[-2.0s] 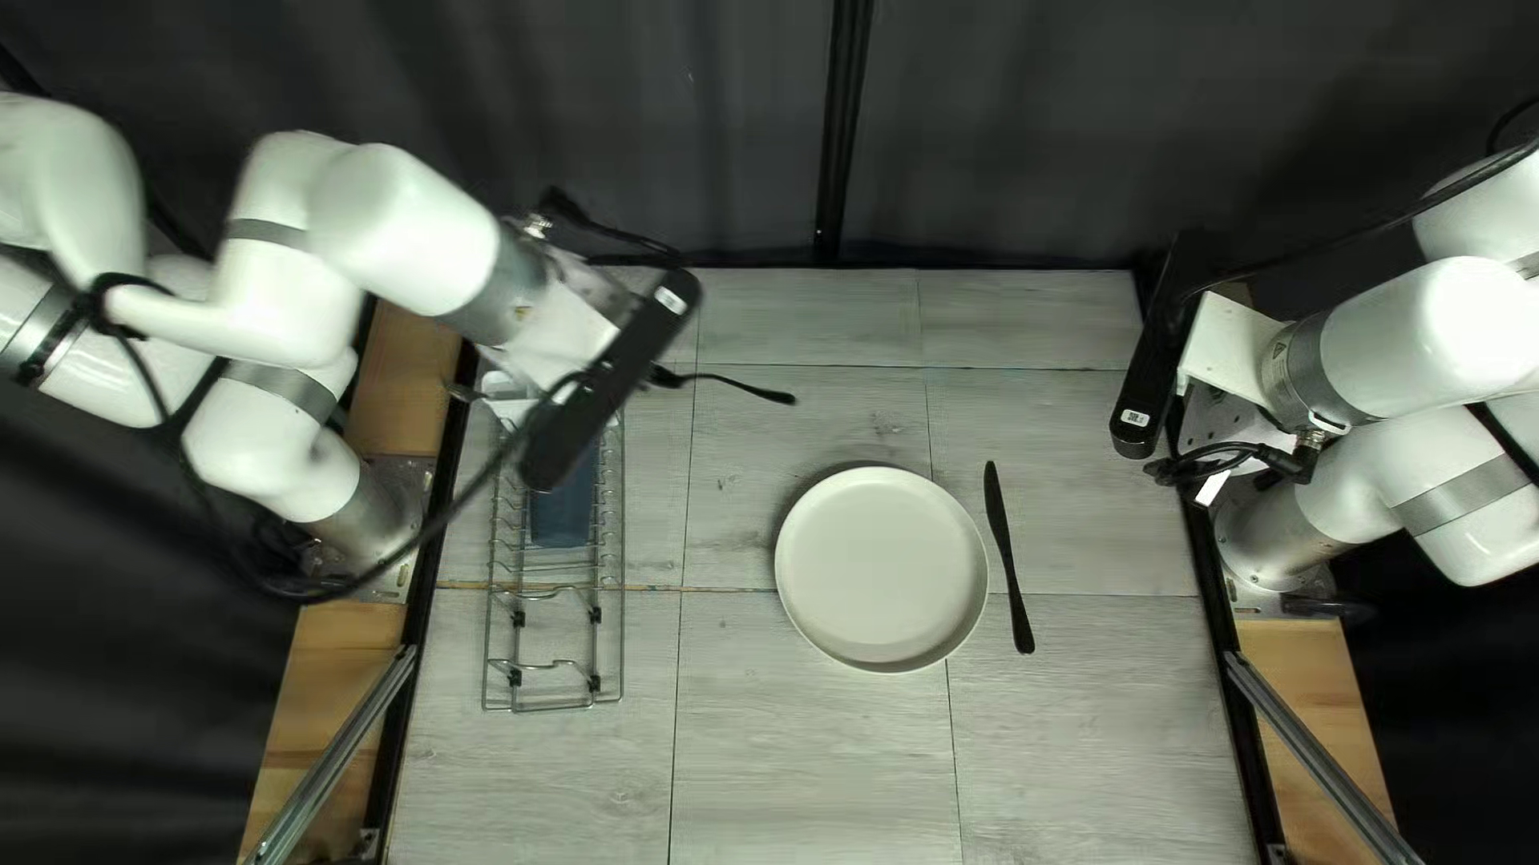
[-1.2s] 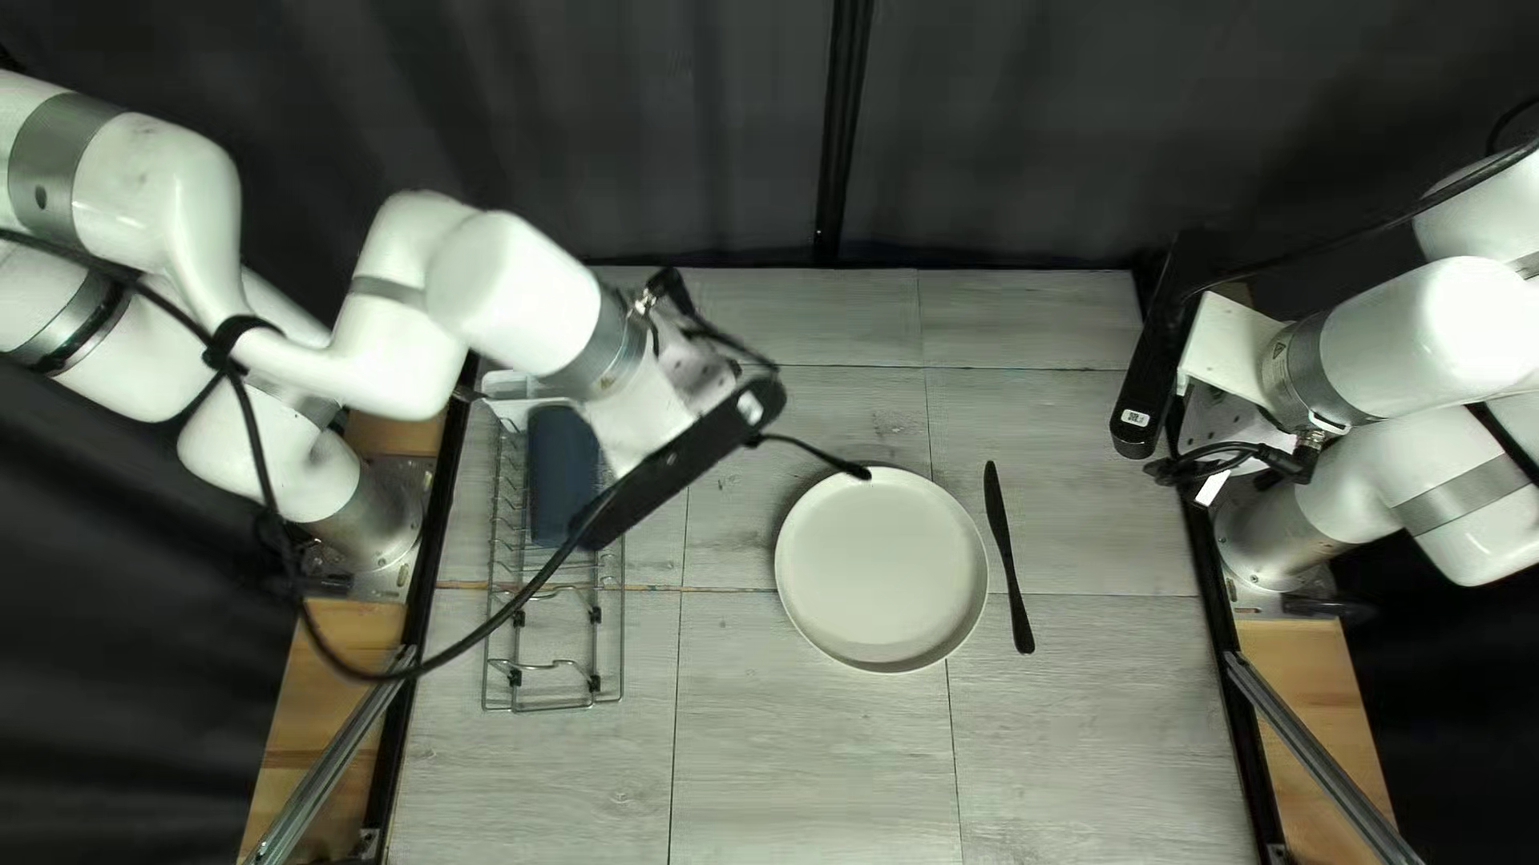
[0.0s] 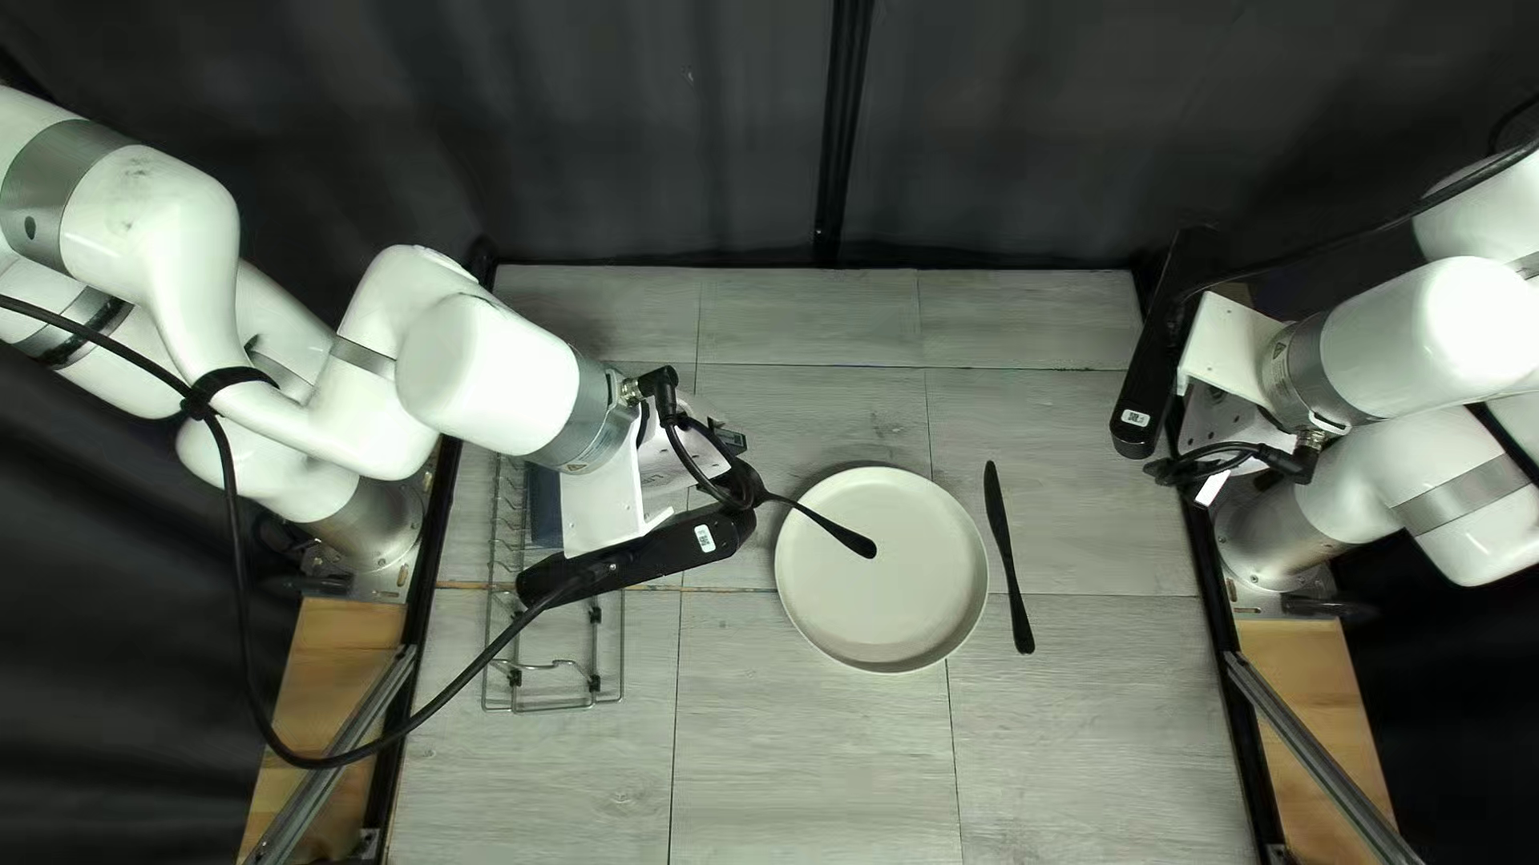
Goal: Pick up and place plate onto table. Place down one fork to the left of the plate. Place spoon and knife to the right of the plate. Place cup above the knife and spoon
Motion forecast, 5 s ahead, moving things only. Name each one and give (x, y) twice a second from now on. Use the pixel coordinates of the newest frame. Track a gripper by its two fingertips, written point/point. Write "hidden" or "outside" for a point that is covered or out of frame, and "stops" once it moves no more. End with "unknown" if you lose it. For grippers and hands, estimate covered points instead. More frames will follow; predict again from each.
black spoon: (796, 507) (796, 507) (796, 507) (796, 507) (796, 507) (796, 507) (796, 507) (797, 506) (798, 505) (803, 506) (841, 505)
robot's left gripper: (719, 480)/(719, 480) (719, 480)/(719, 480) (719, 480)/(719, 480) (719, 480)/(719, 480) (719, 480)/(719, 480) (719, 480)/(719, 480) (719, 480)/(719, 480) (719, 480)/(719, 480) (719, 480)/(719, 480) (758, 462)/(669, 490) (758, 462)/(669, 490)
robot's right gripper: (1163, 470)/(1193, 379) (1152, 454)/(1181, 370) (1121, 472)/(1141, 391) (1065, 474)/(1083, 396) (1037, 540)/(1041, 450) (953, 553)/(953, 462) (883, 566)/(884, 474) (845, 566)/(850, 475) (837, 523)/(837, 523) (837, 523)/(837, 523) (875, 526)/(875, 526)

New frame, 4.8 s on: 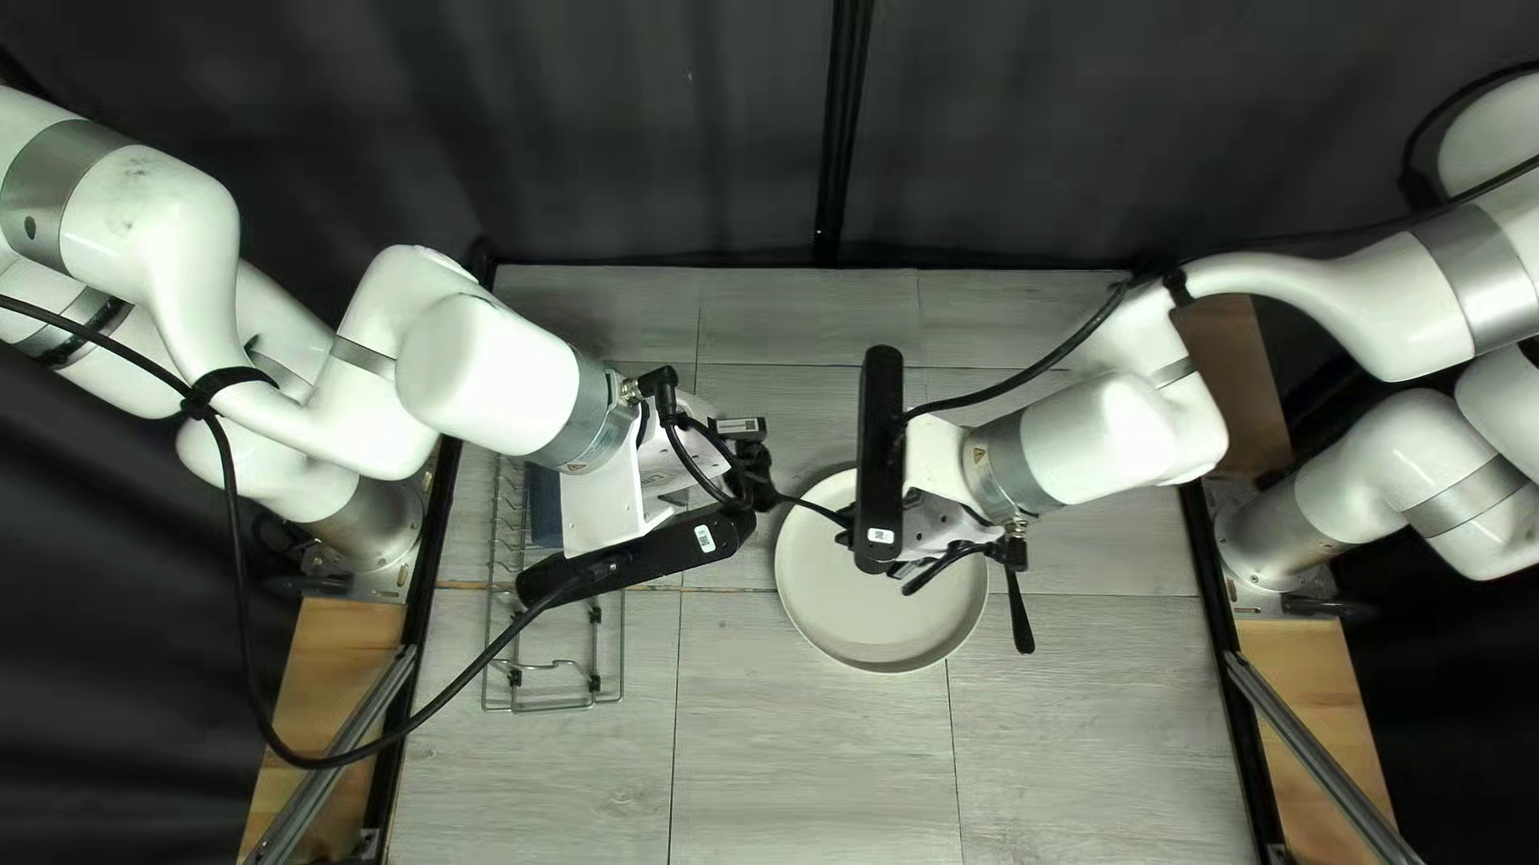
black spoon: (808, 507) (922, 501) (1047, 498) (1062, 513) (1076, 528) (1079, 539) (1065, 548) (1057, 553) stops
robot's right gripper: (848, 526)/(848, 526) (964, 521)/(964, 521) (1102, 542)/(1102, 542) (1097, 540)/(1097, 540) (1104, 561)/(1104, 561) (1090, 589)/(1090, 589) (1070, 606)/(1070, 606) (1064, 597)/(1064, 597) (1030, 598)/(1103, 587) (1048, 585)/(1125, 572) (1113, 554)/(1181, 495)

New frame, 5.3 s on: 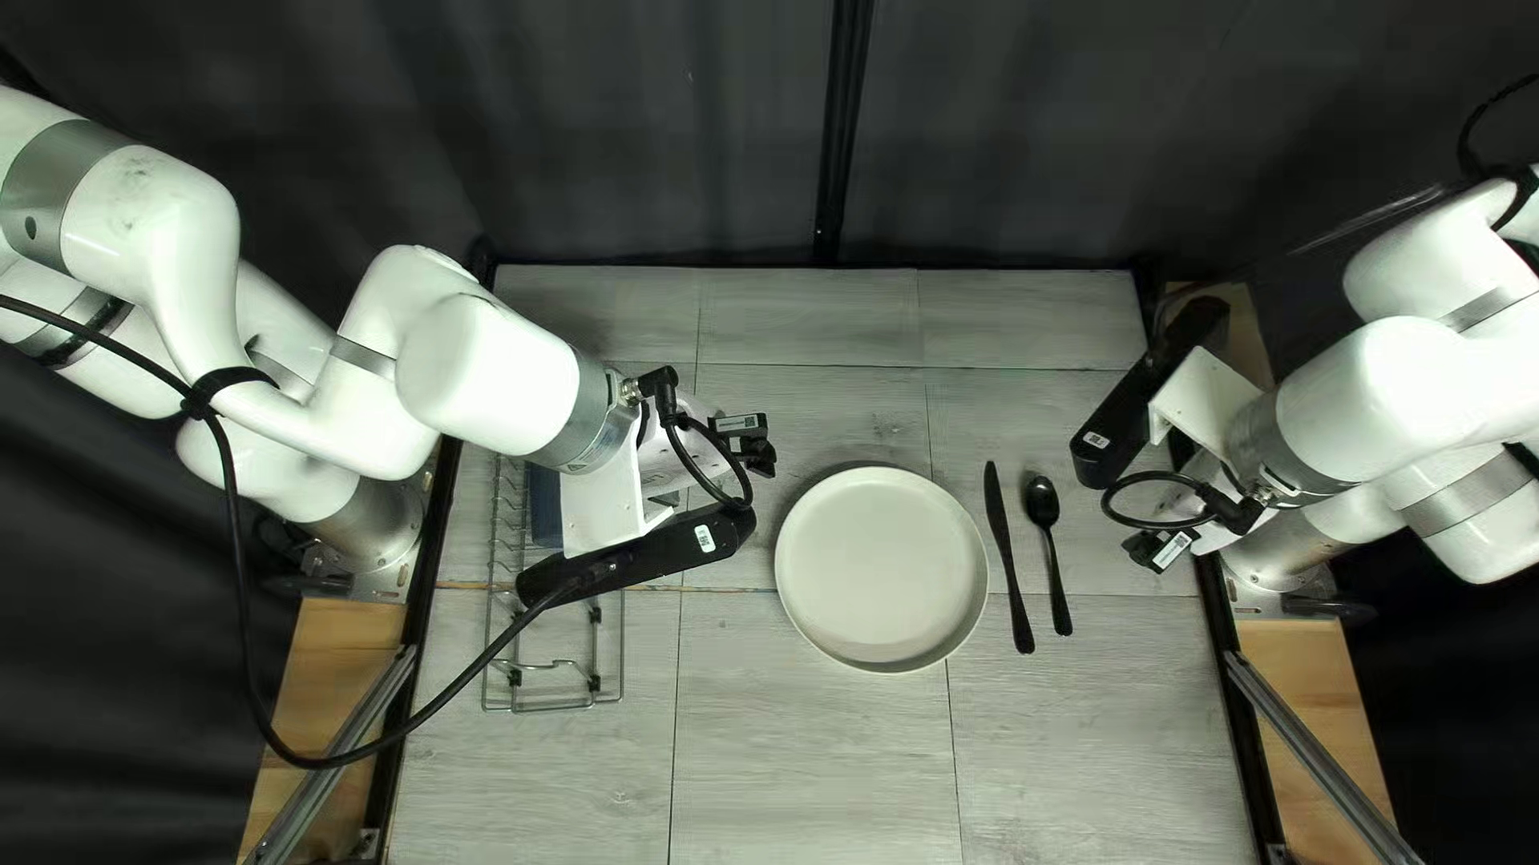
robot's left gripper: (758, 462)/(669, 490) (739, 440)/(648, 489) (736, 445)/(641, 483) (645, 475)/(552, 464) (631, 466)/(539, 467) (606, 493)/(522, 502) (593, 494)/(512, 507) (590, 497)/(511, 510) (554, 508)/(554, 508) (552, 506)/(552, 506) (644, 490)/(644, 490)

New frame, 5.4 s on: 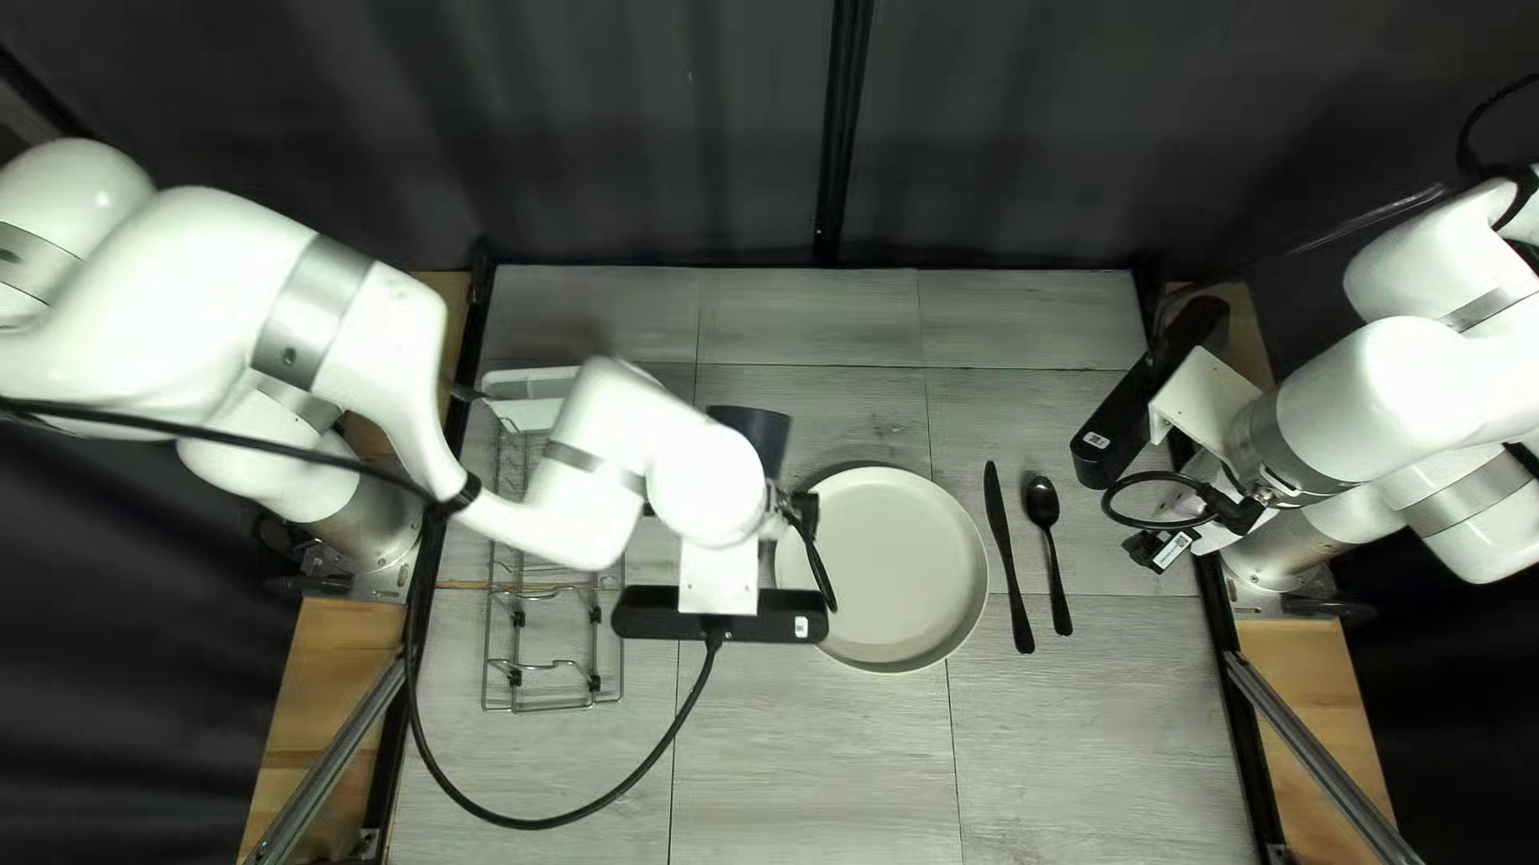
dark blue cup: (743, 469) (802, 497) (829, 519) (832, 526) stops
robot's left gripper: (730, 518)/(730, 518) (799, 547)/(799, 547) (806, 576)/(806, 576) stops
robot's right gripper: (1142, 549)/(1198, 476) (1142, 549)/(1198, 476) (1142, 549)/(1198, 476) (1142, 549)/(1198, 476) (1142, 540)/(1196, 467) (1083, 438)/(1127, 386) (946, 439)/(991, 404) (895, 461)/(940, 429) (872, 471)/(916, 440) (853, 504)/(892, 477) (864, 498)/(864, 498)

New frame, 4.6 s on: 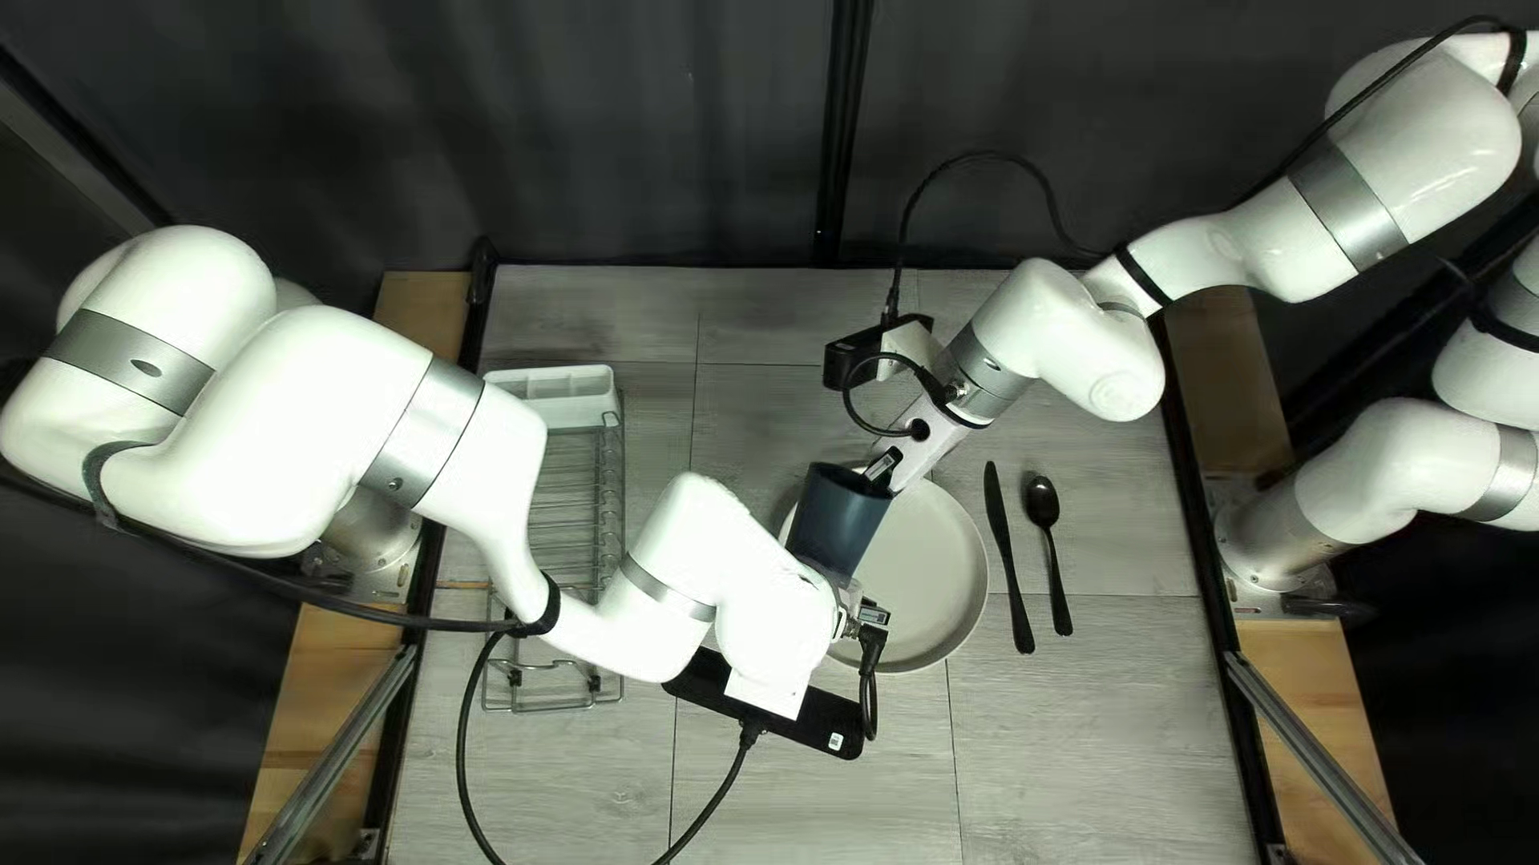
dark blue cup: (832, 526) (843, 530) (875, 517) (977, 431) (986, 418) (971, 376) (968, 352) stops
robot's left gripper: (806, 577)/(806, 577) (848, 593)/(764, 564) stops
robot's right gripper: (864, 498)/(864, 498) (864, 498)/(864, 498) (902, 472)/(902, 472) (1012, 398)/(1012, 398) (1020, 385)/(1020, 385) (989, 328)/(989, 328) (1004, 317)/(1004, 317) (979, 326)/(1045, 309) (1005, 296)/(1076, 278) (1111, 291)/(1176, 241) (1154, 312)/(1200, 246)

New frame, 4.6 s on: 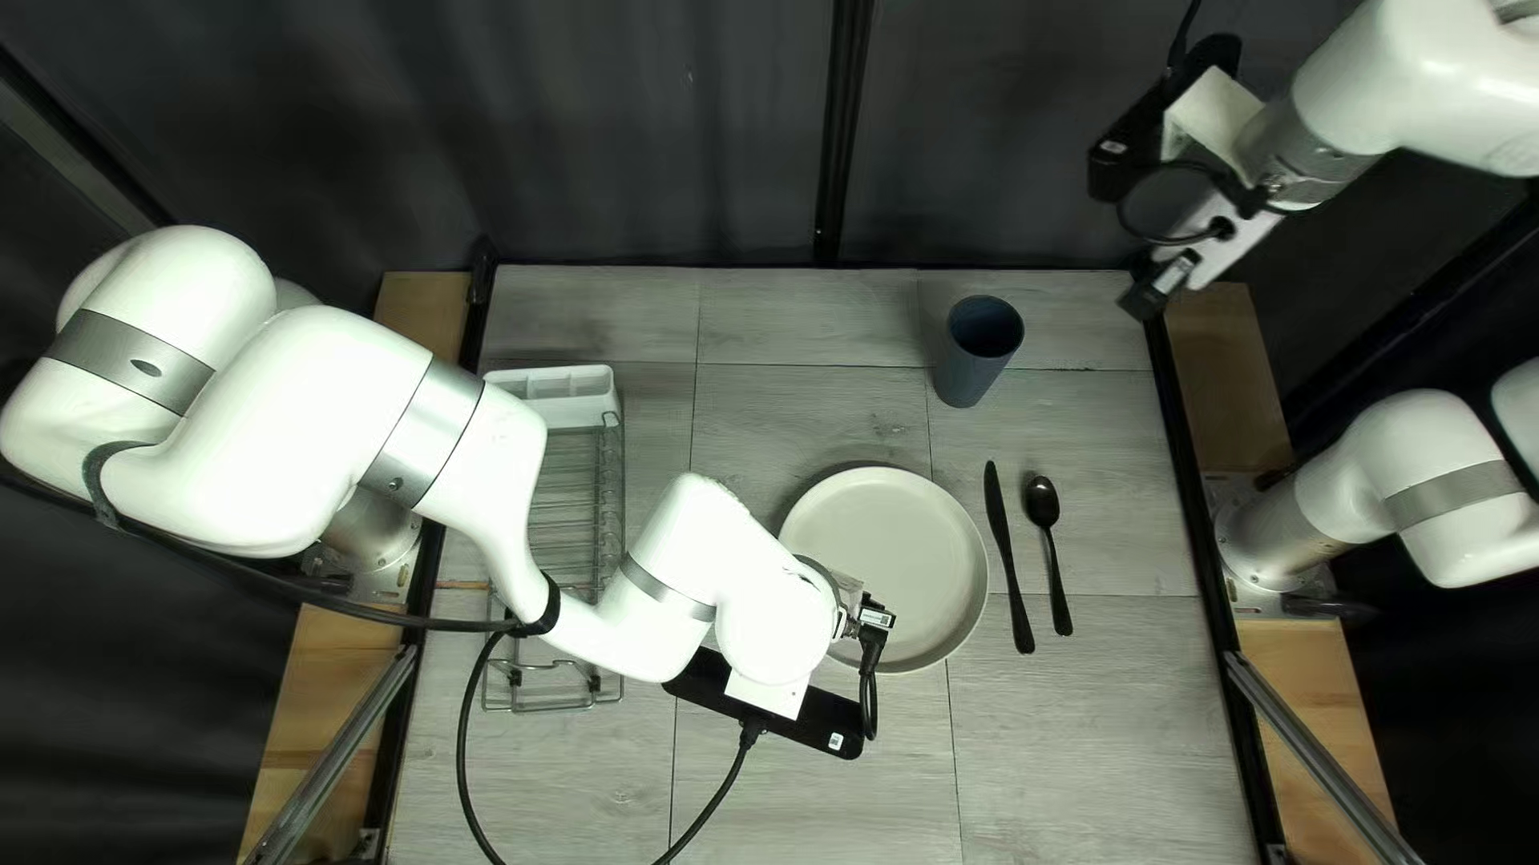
robot's left gripper: (848, 593)/(764, 564) (844, 582)/(757, 568) (781, 562)/(691, 587) (790, 540)/(701, 565) (669, 444)/(602, 511) (650, 437)/(607, 517) (577, 431)/(563, 521) (505, 355)/(521, 439) (456, 321)/(476, 400) (445, 330)/(455, 407) (448, 352)/(458, 425)

